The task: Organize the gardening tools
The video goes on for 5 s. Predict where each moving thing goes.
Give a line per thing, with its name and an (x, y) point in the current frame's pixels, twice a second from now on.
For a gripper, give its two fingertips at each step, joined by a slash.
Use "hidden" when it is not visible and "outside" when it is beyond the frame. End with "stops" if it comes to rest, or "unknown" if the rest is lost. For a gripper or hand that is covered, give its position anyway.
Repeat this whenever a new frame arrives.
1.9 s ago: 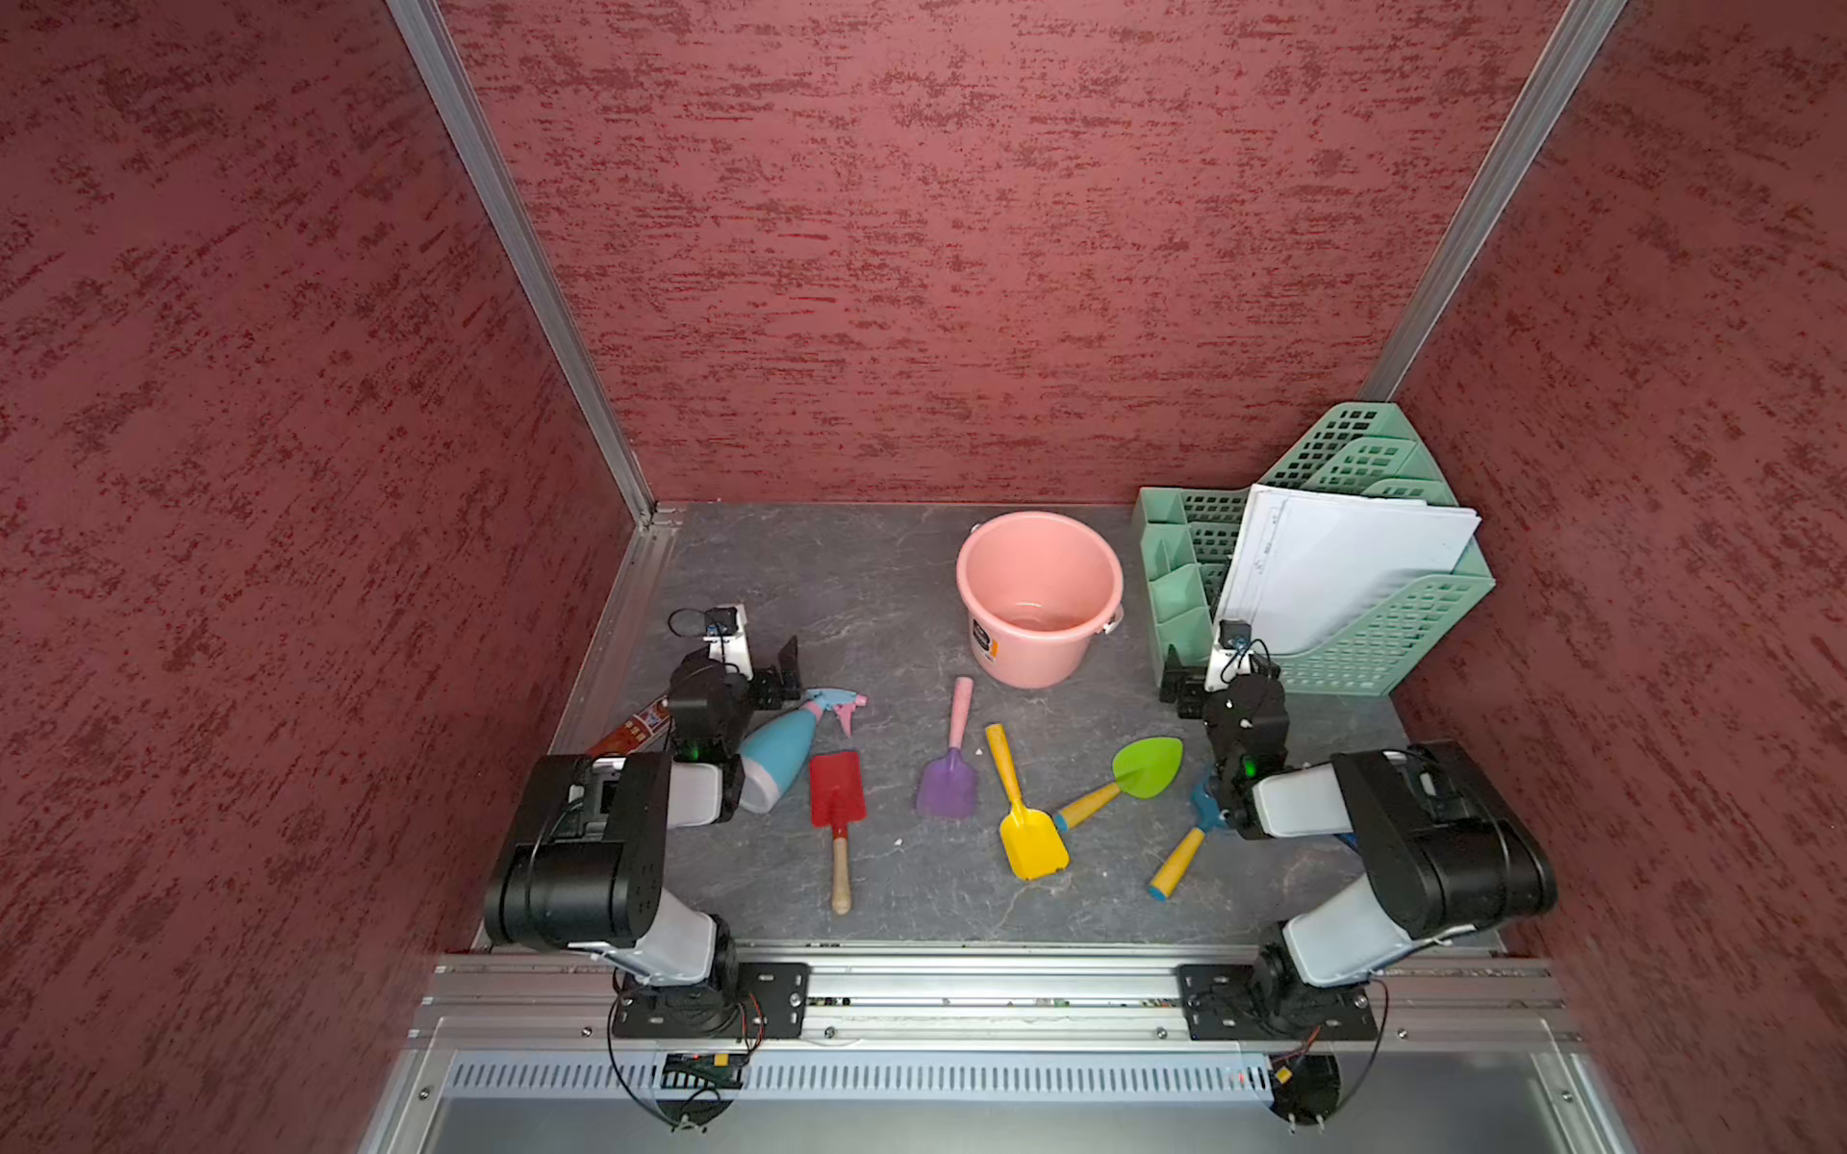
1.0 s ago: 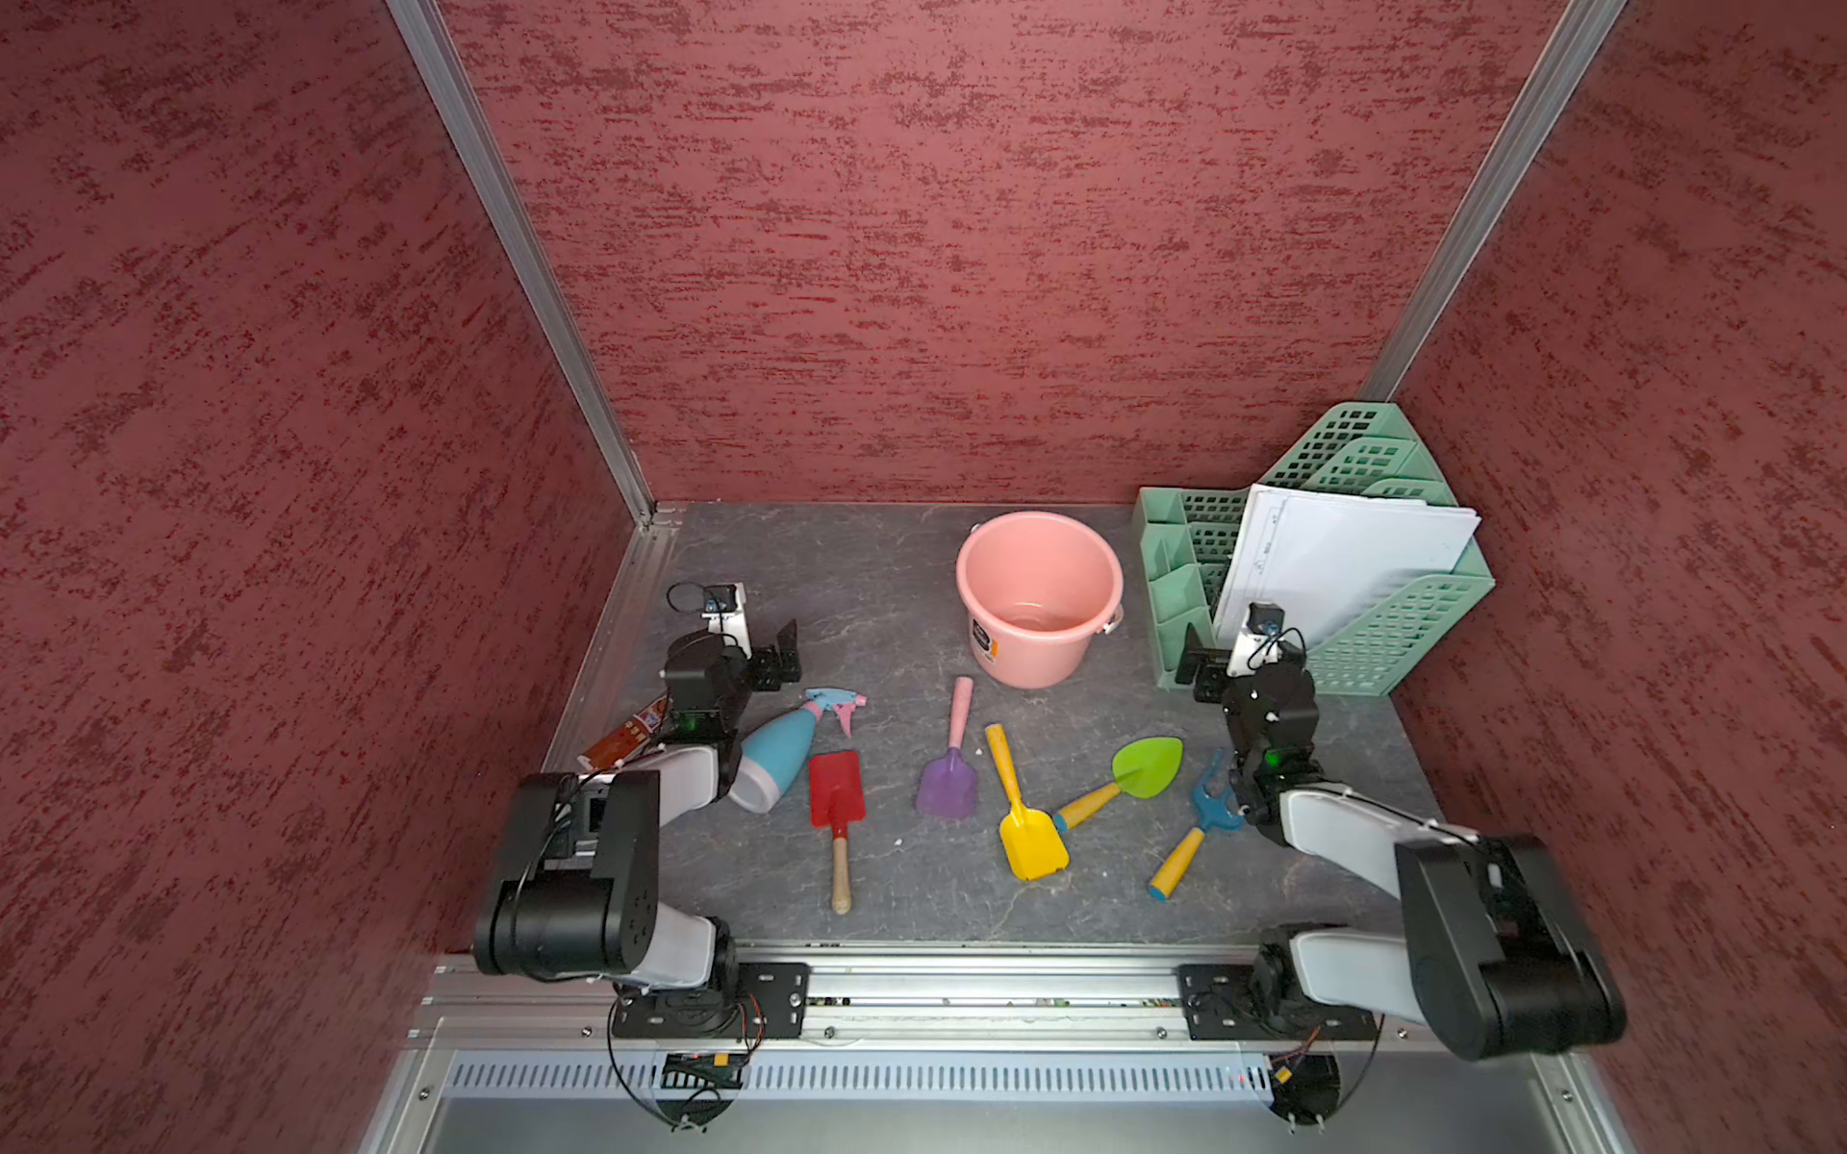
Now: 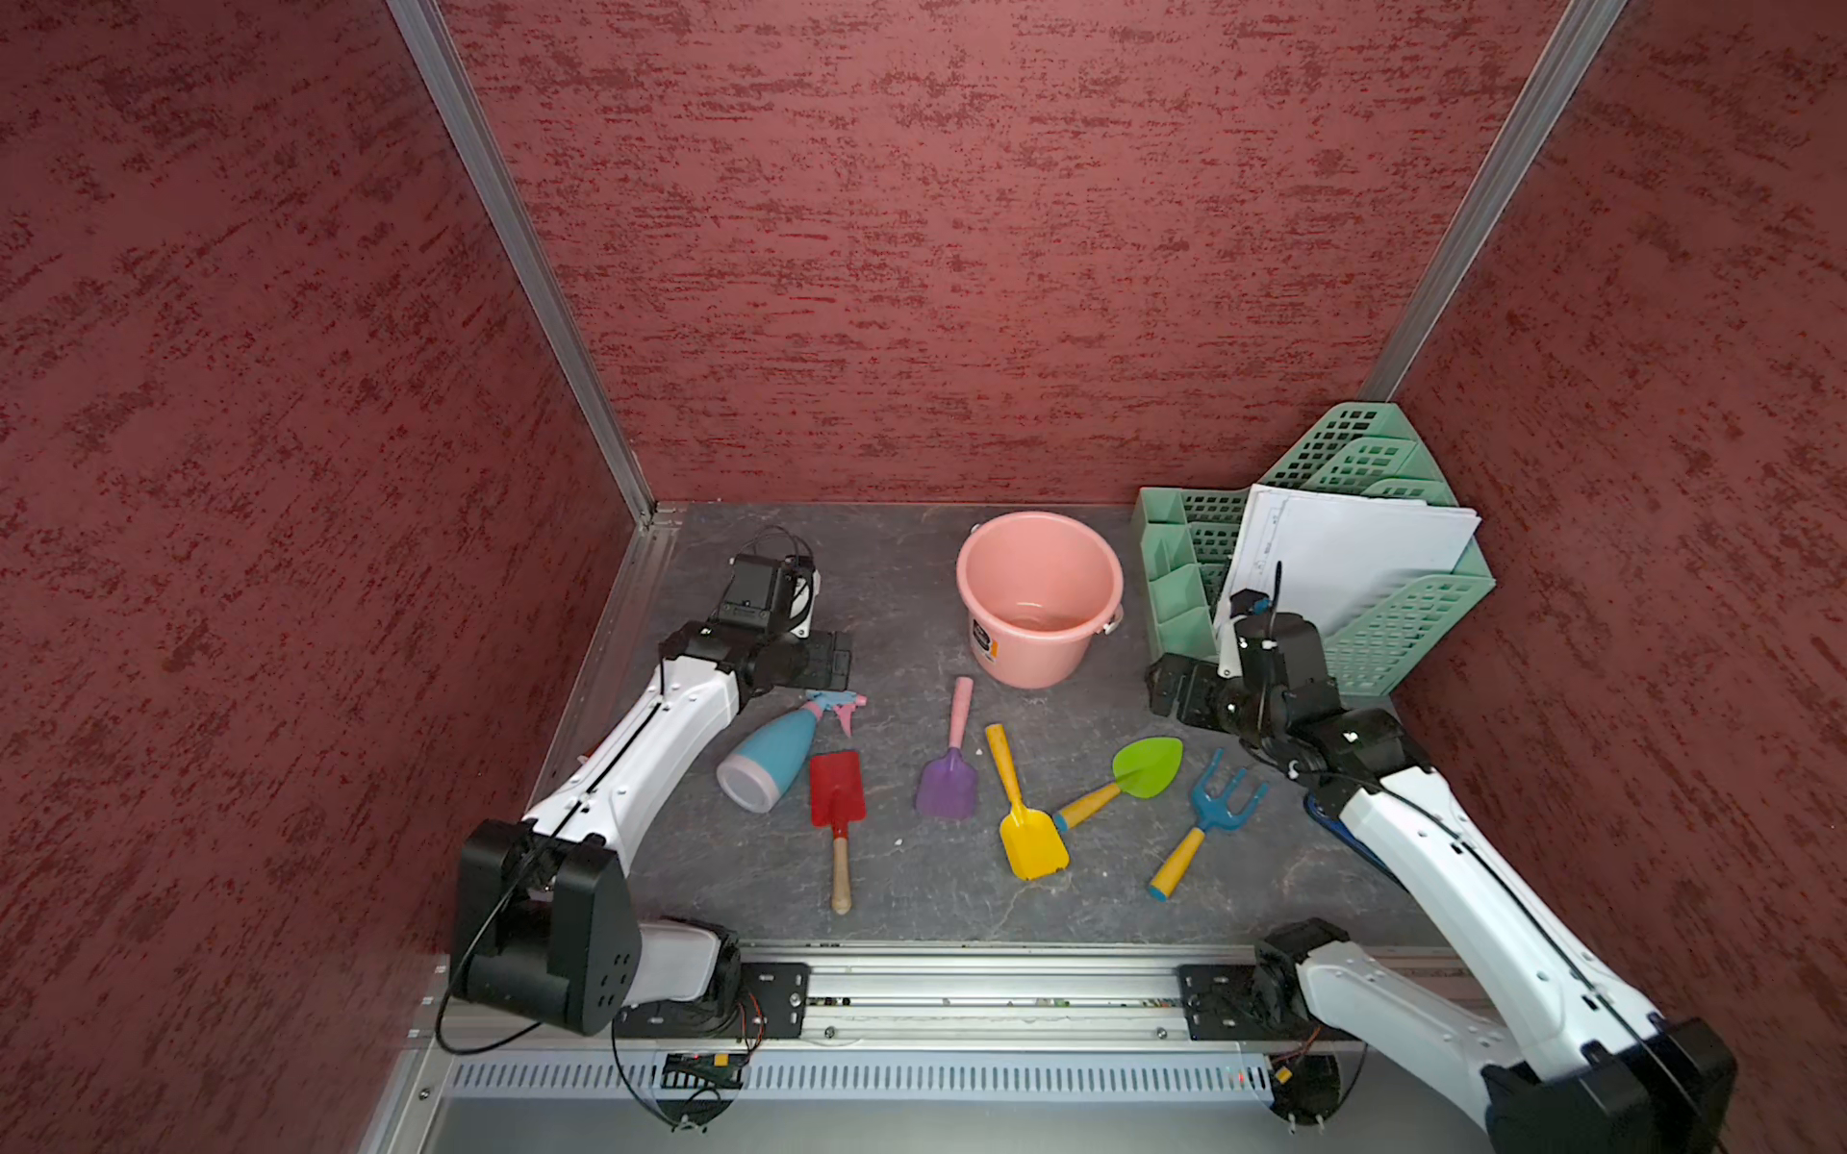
blue spray bottle: (782, 747) (782, 747) (782, 747) (784, 749) (785, 750) (789, 750) (802, 711) (836, 628) (870, 562) (872, 541) (872, 543)
robot's left gripper: (782, 653)/(848, 660) (792, 709)/(846, 715) (793, 697)/(838, 706) (789, 700)/(828, 710) (794, 709)/(824, 718) (803, 715)/(822, 721) (809, 693)/(828, 699) (833, 568)/(853, 572) (862, 500)/(881, 502) stops
robot's right gripper: (1147, 673)/(1218, 688) (1119, 715)/(1186, 735) (1108, 724)/(1172, 748) (1104, 731)/(1167, 757) (1102, 734)/(1165, 760) (1102, 737)/(1165, 763) (1102, 739)/(1164, 767) (1100, 733)/(1160, 761) (1099, 719)/(1152, 745) (1097, 708)/(1147, 732) (1094, 706)/(1143, 728)

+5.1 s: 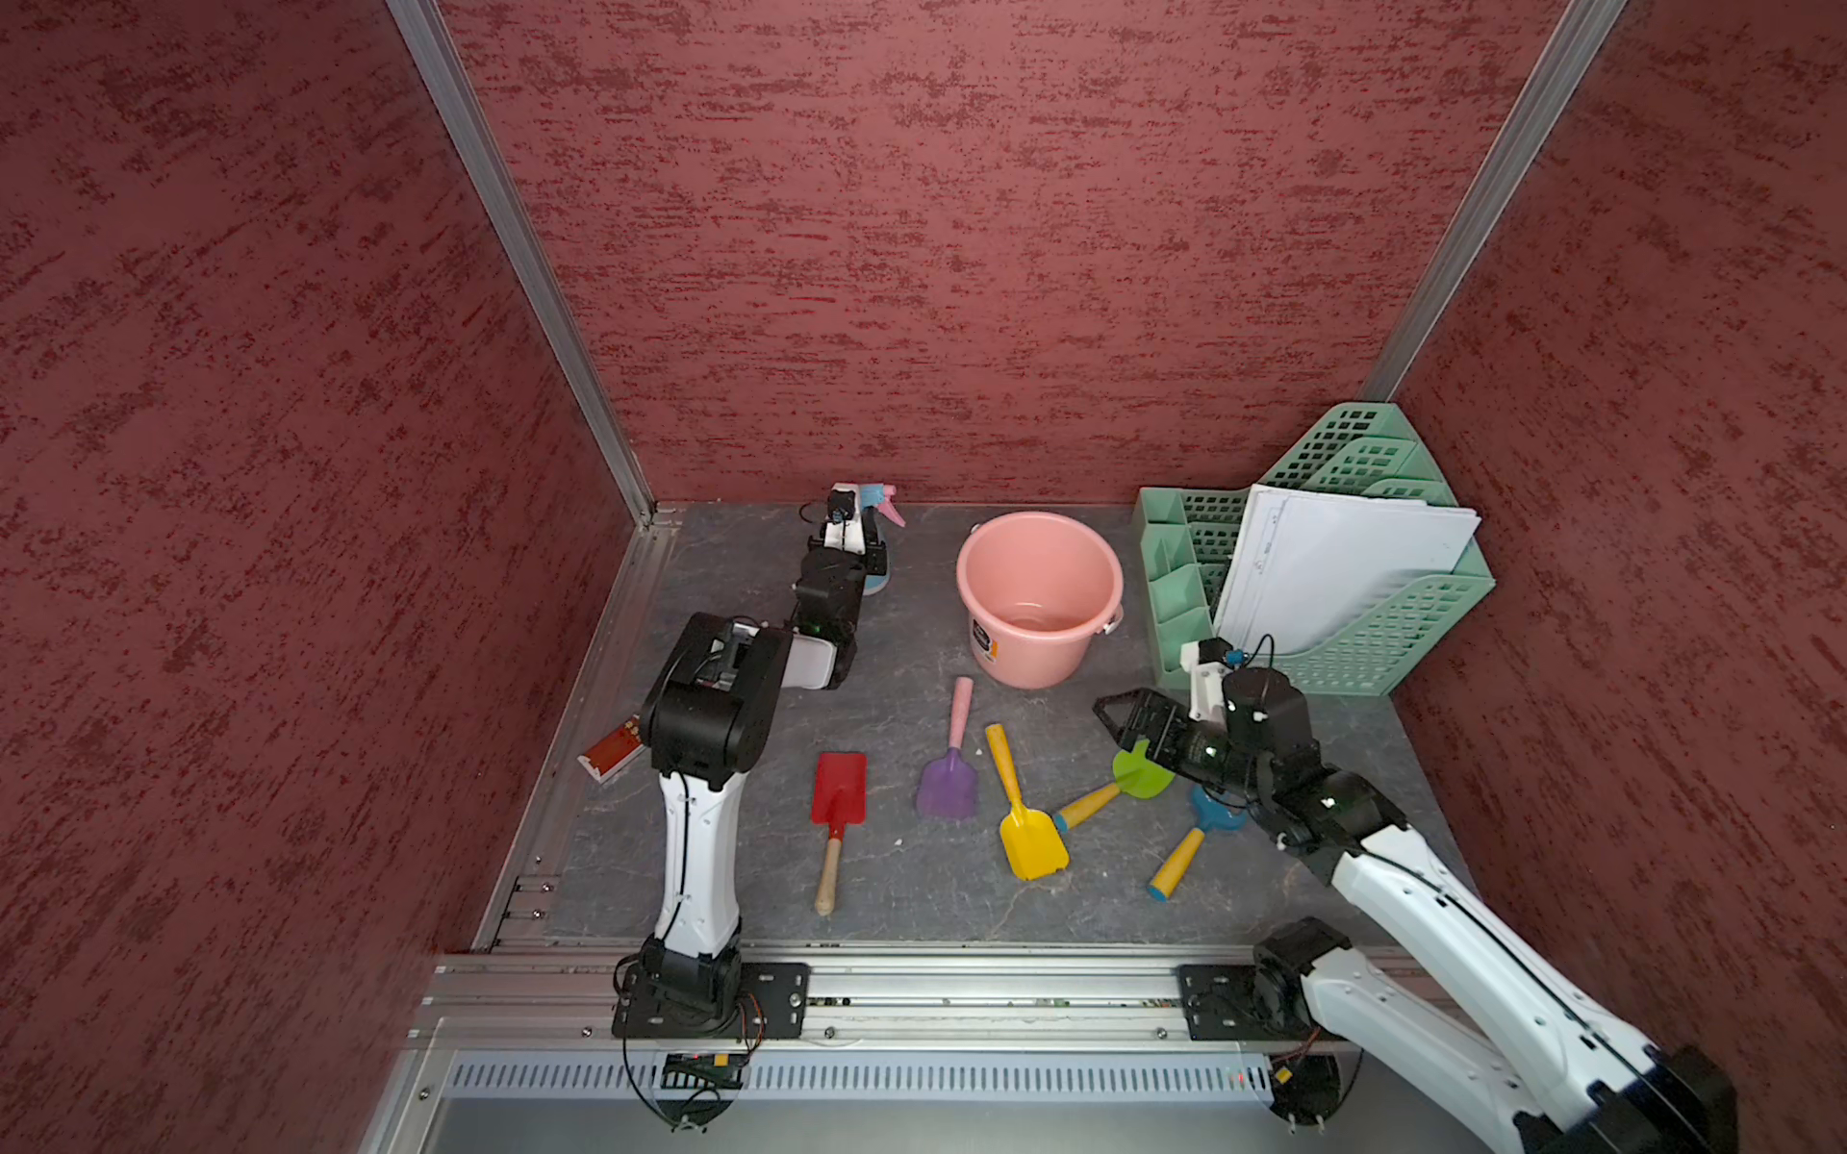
blue hand rake with yellow handle: (1201, 828) (1201, 828) (1201, 828) (1201, 828) (1201, 828) (1201, 828) (1201, 828) (1201, 828) (1200, 830) (1196, 768) (1168, 653)
robot's left gripper: (850, 501)/(869, 502) (842, 509)/(866, 510) (829, 515)/(876, 517) (822, 534)/(886, 537) (828, 547)/(901, 552) (834, 648)/(907, 657) (831, 687)/(904, 697) stops
robot's right gripper: (1094, 705)/(1142, 728) (1093, 704)/(1141, 727) (1095, 703)/(1142, 725) (1096, 707)/(1145, 730) (1142, 776)/(1207, 816) (1173, 834)/(1229, 872) (1167, 835)/(1211, 865) (1171, 836)/(1206, 861) (1183, 845)/(1198, 856) (1184, 792)/(1199, 803) (1152, 679)/(1168, 684)

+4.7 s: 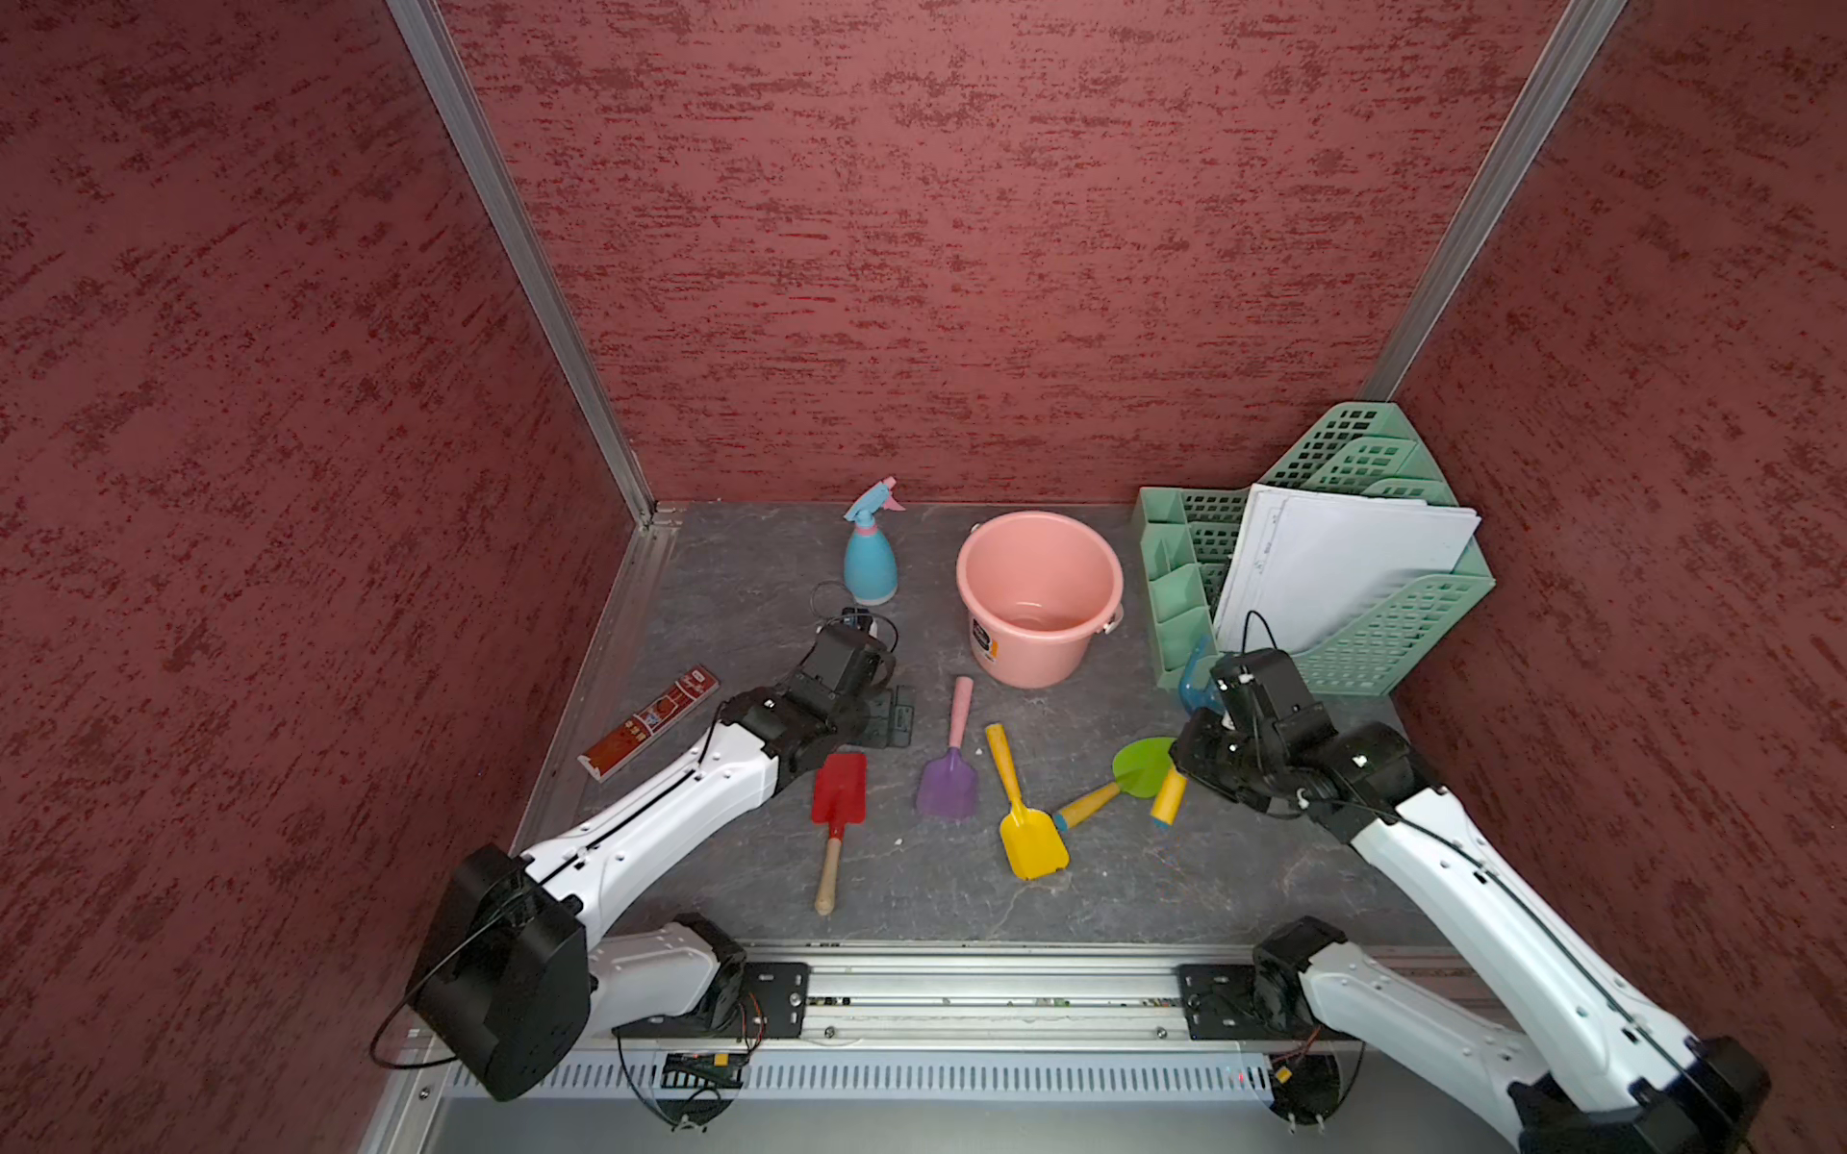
blue hand rake with yellow handle: (1192, 727) (1147, 587) (1095, 519) (1060, 524) (1038, 565) (1025, 594) stops
red shovel with wooden handle: (834, 822) (834, 822) (834, 822) (834, 822) (834, 822) (834, 822) (834, 822) (834, 822) (839, 822) (843, 805) (873, 693)
robot's left gripper: (836, 699)/(907, 708) (839, 704)/(910, 711) (837, 713)/(908, 718) (832, 714)/(903, 719) (820, 735)/(892, 736) (798, 775)/(875, 775) (794, 811)/(869, 805) (794, 847)/(862, 840) (817, 871)/(855, 867) (835, 867)/(848, 864) (866, 734)/(879, 733)
robot's right gripper: (1174, 750)/(1190, 758) (1131, 608)/(1148, 611) (1072, 523)/(1088, 523) (1044, 544)/(1058, 544) (1034, 545)/(1065, 545) (1030, 534)/(1084, 535) (1052, 584)/(1120, 587) (1084, 632)/(1152, 639) (1099, 653)/(1167, 662) (1106, 666)/(1173, 678) (1094, 694)/(1158, 707)

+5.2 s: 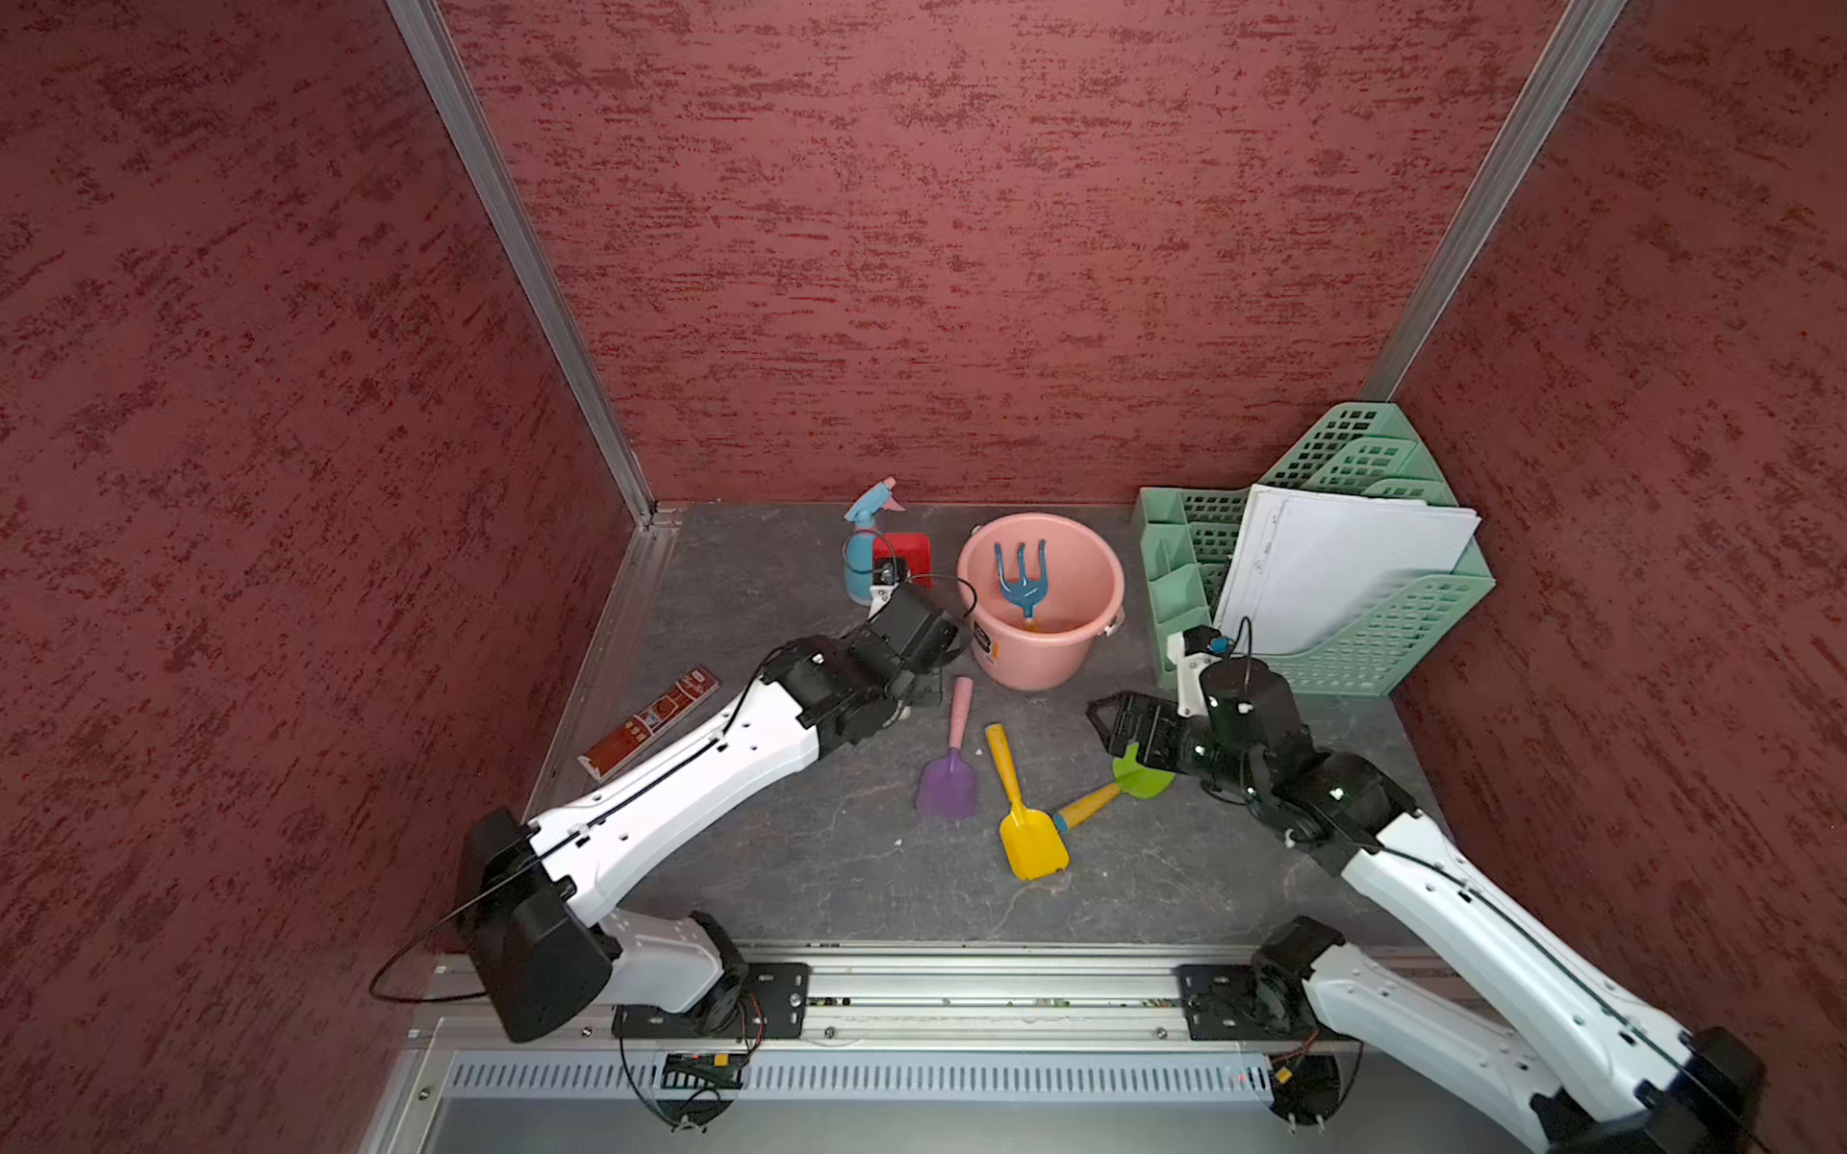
red shovel with wooden handle: (900, 609) (985, 525) (1023, 498) (1042, 527) (1059, 588) stops
green trowel with yellow handle: (1126, 782) (1126, 782) (1126, 782) (1126, 782) (1126, 782) (1126, 782) (1126, 782) (1126, 782) (1126, 782) (1111, 773) (1115, 721)
robot's left gripper: (899, 656)/(912, 656) (979, 563)/(992, 566) (1025, 513)/(1037, 516) (1039, 527)/(1050, 530) (1031, 524)/(1061, 534) (1023, 535)/(1086, 559) (970, 612)/(1040, 639) (905, 687)/(977, 708) (886, 721)/(956, 740) stops
robot's right gripper: (1087, 710)/(1148, 722) (1080, 720)/(1138, 732) (1075, 713)/(1132, 725) (1074, 715)/(1130, 728) (1074, 718)/(1130, 731) (1076, 740)/(1136, 766) (1083, 762)/(1136, 809) (1077, 777)/(1115, 811) (1078, 793)/(1104, 814) (1080, 792)/(1092, 803) (1089, 777)/(1103, 788)

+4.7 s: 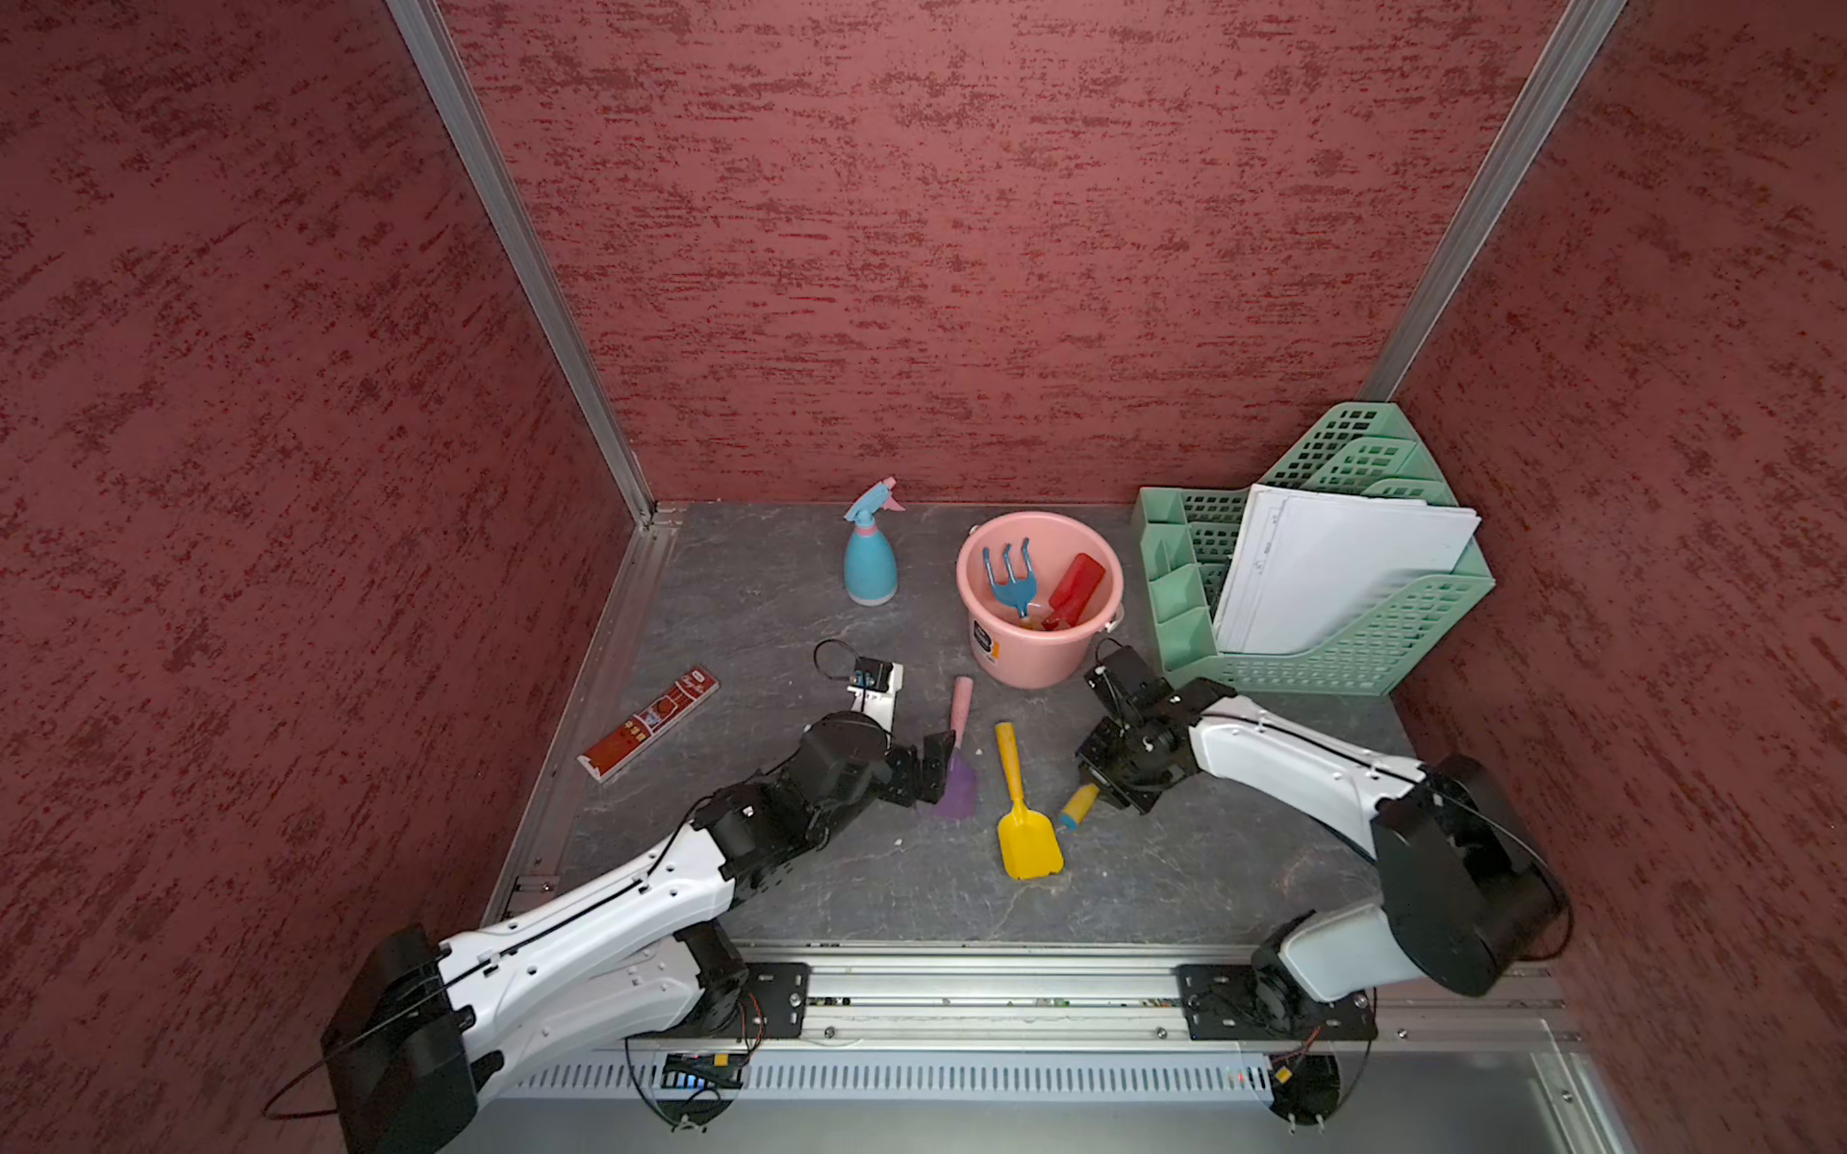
green trowel with yellow handle: (1114, 762) (1116, 694) (1071, 581) (1051, 520) (1056, 551) (1059, 590) stops
robot's right gripper: (1085, 782)/(1097, 793) (1091, 747)/(1107, 756) (1059, 607)/(1077, 610) (1045, 551)/(1061, 552) (1040, 561)/(1055, 562) (1036, 559)/(1067, 563) (1053, 605)/(1116, 616) (1031, 757)/(1092, 752) (1005, 770)/(1066, 760) (1001, 768)/(1047, 759) (985, 752)/(1023, 745)

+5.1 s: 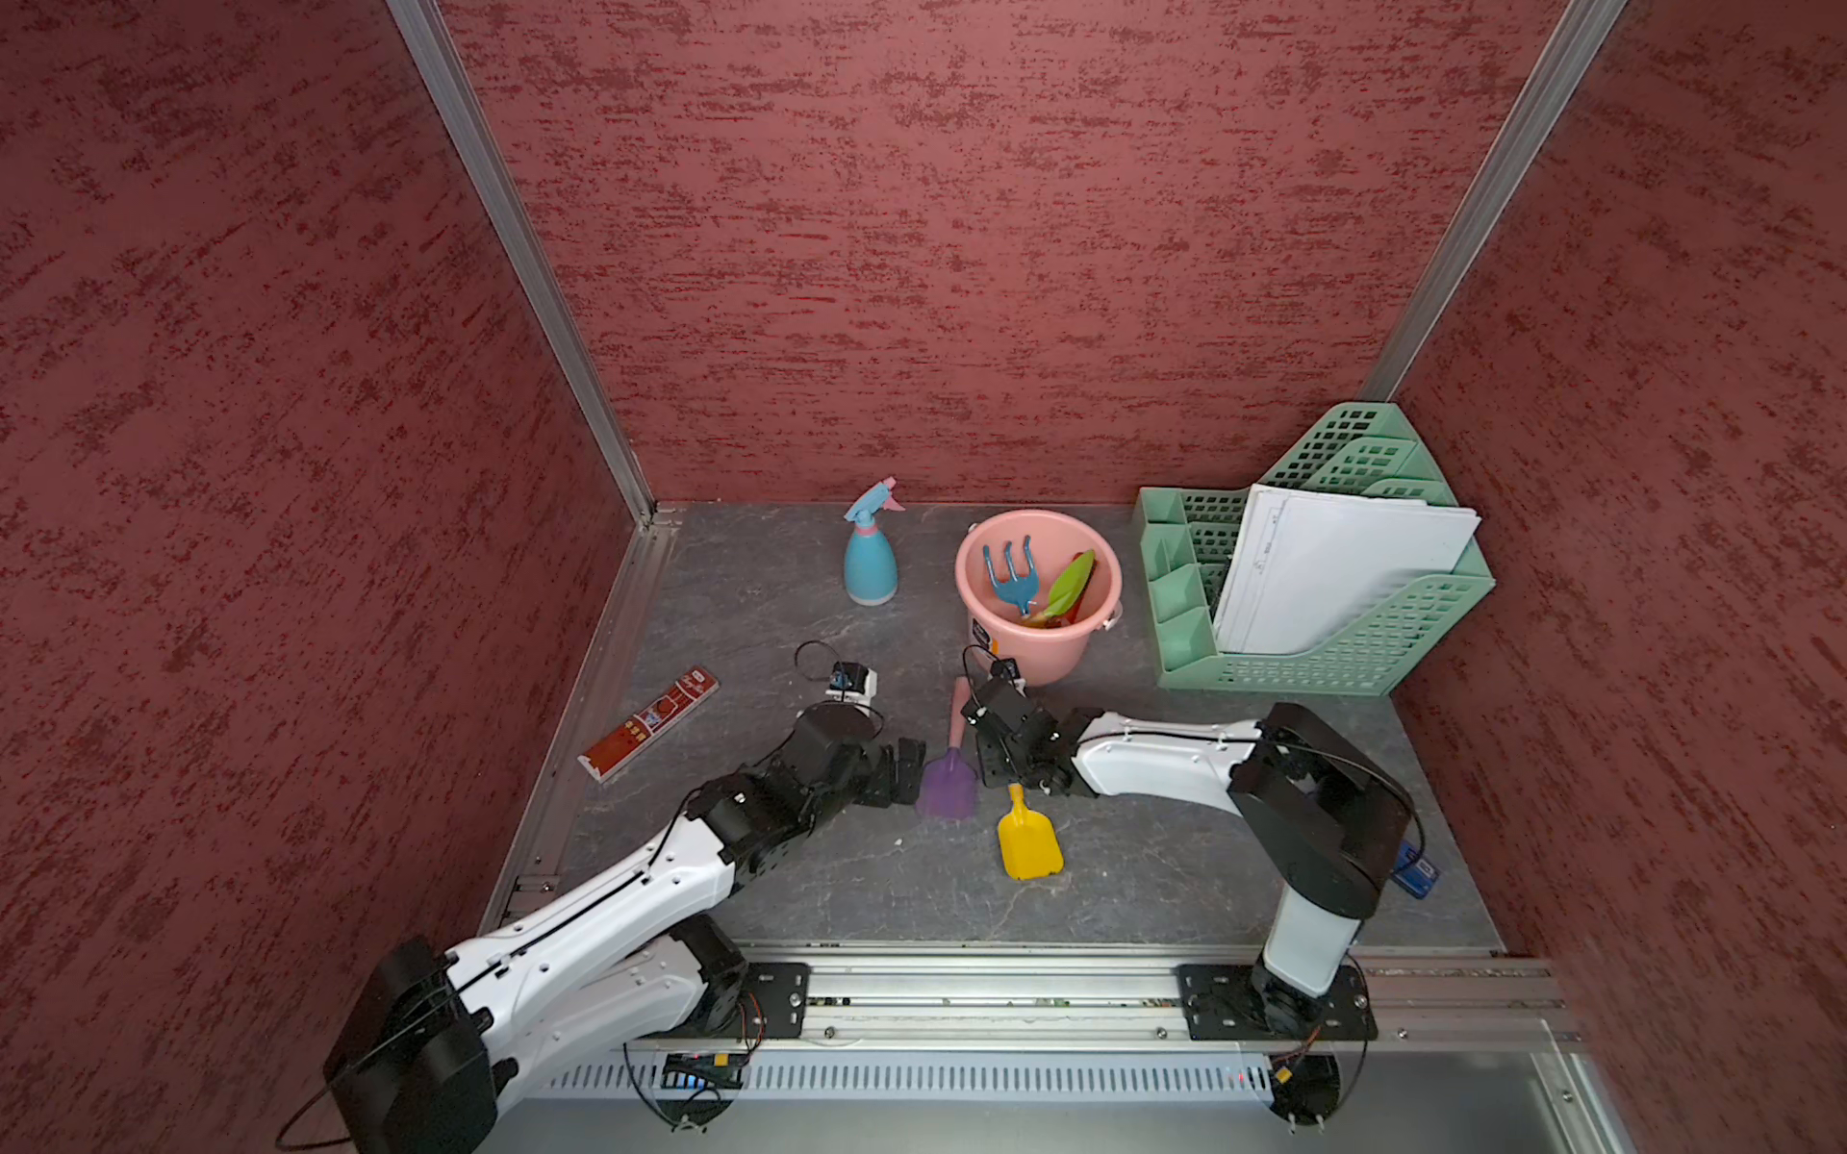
yellow plastic shovel: (1022, 811) (1027, 816) (1064, 768) (1074, 741) (1078, 718) (1082, 695) (1065, 690) (993, 675) (986, 698) (980, 718) (979, 726)
robot's left gripper: (853, 740)/(923, 749) (850, 740)/(920, 749) (865, 742)/(934, 753) (956, 718)/(1014, 738) (1004, 716)/(1052, 724) (1039, 716)/(1057, 718) (1025, 710)/(1027, 710) (943, 693)/(945, 693) (924, 710)/(927, 712) stops
robot's right gripper: (987, 751)/(1019, 745) (1002, 756)/(1020, 753) (1044, 705)/(1064, 705) (1103, 641)/(1123, 650) (1134, 624)/(1151, 640) (1140, 626)/(1155, 643) (1135, 623)/(1185, 667) (1059, 696)/(1135, 657) (1045, 747)/(1085, 664) (1008, 755)/(1019, 700) (1002, 744)/(1006, 724)

